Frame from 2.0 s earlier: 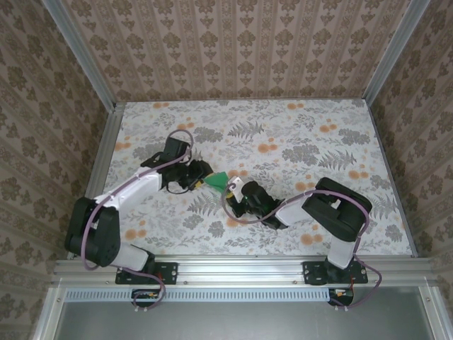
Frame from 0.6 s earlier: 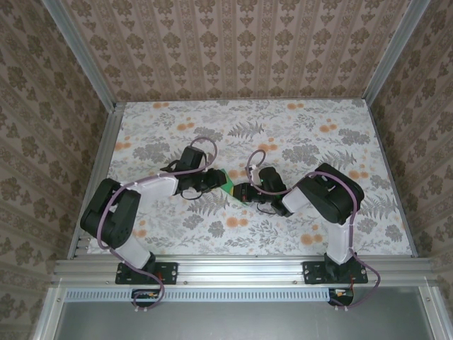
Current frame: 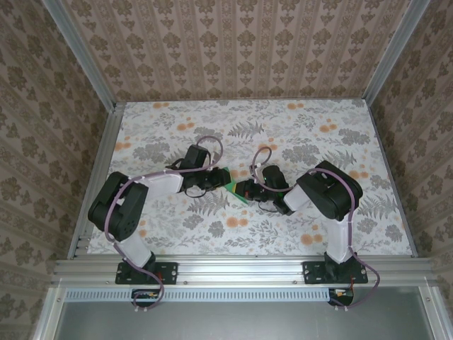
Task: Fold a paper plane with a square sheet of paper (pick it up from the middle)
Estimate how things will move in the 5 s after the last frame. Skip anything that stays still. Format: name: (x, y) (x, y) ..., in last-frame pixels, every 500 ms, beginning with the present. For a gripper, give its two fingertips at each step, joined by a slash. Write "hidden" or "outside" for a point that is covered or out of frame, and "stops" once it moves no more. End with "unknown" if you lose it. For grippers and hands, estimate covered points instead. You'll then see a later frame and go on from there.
robot's right gripper: (233, 189)/(233, 189) (234, 187)/(235, 187) (235, 187)/(235, 187) (234, 187)/(235, 188) (233, 187)/(234, 188) (235, 188)/(238, 190) (238, 192)/(240, 193) (240, 193)/(241, 194) (241, 195)/(243, 196) (244, 198)/(244, 198) (246, 202)/(247, 203)

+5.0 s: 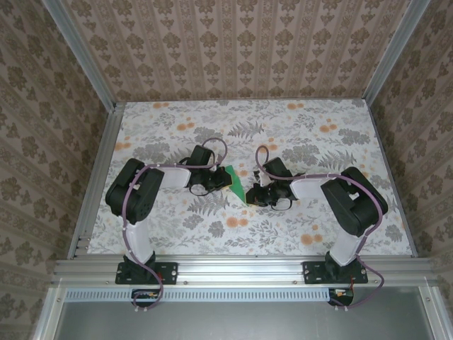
robot's left gripper: (230, 184)/(231, 184) (230, 184)/(231, 184) (230, 184)/(232, 184) (231, 184)/(232, 184) (231, 184)/(232, 184) (231, 184)/(232, 183) (231, 184)/(232, 183) (231, 184)/(232, 183) (231, 184)/(232, 183) (231, 183)/(233, 182) (224, 177)/(226, 177)
robot's right gripper: (246, 202)/(247, 202) (247, 200)/(249, 200) (233, 191)/(236, 191) (238, 198)/(240, 199) (239, 201)/(241, 201) (233, 192)/(235, 192) (237, 200)/(240, 200) (244, 203)/(246, 204) (235, 191)/(237, 192) (238, 194)/(240, 194) (238, 195)/(239, 195)

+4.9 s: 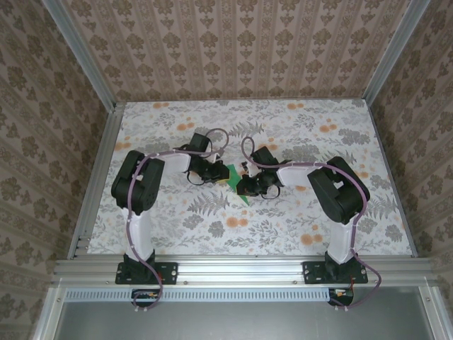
robot's left gripper: (227, 179)/(229, 178) (217, 173)/(219, 172) (210, 167)/(212, 166) (225, 172)/(227, 172) (227, 174)/(229, 174) (223, 173)/(225, 172) (214, 168)/(215, 167) (216, 158)/(218, 157) (226, 175)/(228, 175) (218, 171)/(220, 171) (203, 165)/(210, 164)
robot's right gripper: (238, 194)/(239, 195) (238, 194)/(239, 195) (238, 194)/(239, 195) (238, 194)/(239, 195) (238, 195)/(239, 195) (238, 195)/(239, 195) (238, 195)/(239, 195) (238, 195)/(239, 195) (238, 195)/(240, 195) (237, 194)/(239, 195) (236, 181)/(244, 182)

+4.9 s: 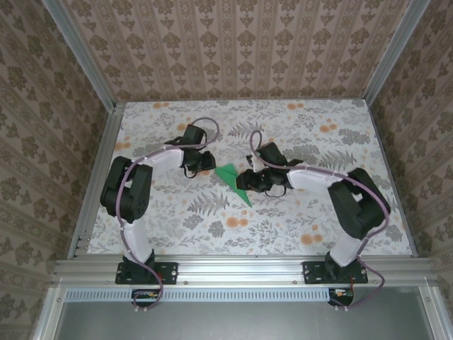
green folded paper: (233, 181) (233, 181) (234, 182) (234, 182) (234, 183) (242, 178) (252, 171) (250, 176) stops
robot's left gripper: (207, 167)/(212, 166) (204, 169)/(219, 167) (216, 176)/(240, 174) (221, 178)/(239, 178) (222, 182)/(227, 181) (231, 169)/(232, 169) (244, 165)/(244, 165) (242, 172)/(242, 172) stops
robot's right gripper: (236, 187)/(243, 188) (247, 172)/(263, 171) (261, 174)/(284, 174) (265, 172)/(288, 173) (265, 172)/(287, 173) (267, 171)/(290, 174) (262, 170)/(278, 173) (252, 184)/(267, 187) (247, 186)/(258, 188) stops

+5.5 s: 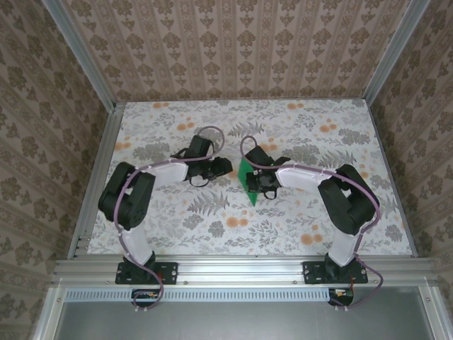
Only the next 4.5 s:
green folded paper: (249, 178) (246, 177) (240, 165) (235, 156) stops
robot's left gripper: (224, 173)/(231, 170) (197, 172)/(208, 166) (167, 182)/(187, 171) (160, 188)/(181, 177) (160, 188)/(181, 177) (152, 180)/(175, 168) (129, 172)/(153, 160) (124, 178)/(148, 171) (132, 166)/(156, 164) (137, 164)/(161, 163)
robot's right gripper: (251, 187)/(254, 188) (249, 188)/(252, 188) (242, 167)/(242, 167) (239, 161)/(240, 161) (238, 162)/(242, 161) (237, 139)/(253, 137) (293, 139)/(321, 142) (327, 159)/(353, 168) (312, 155)/(337, 159) (304, 158)/(329, 159)

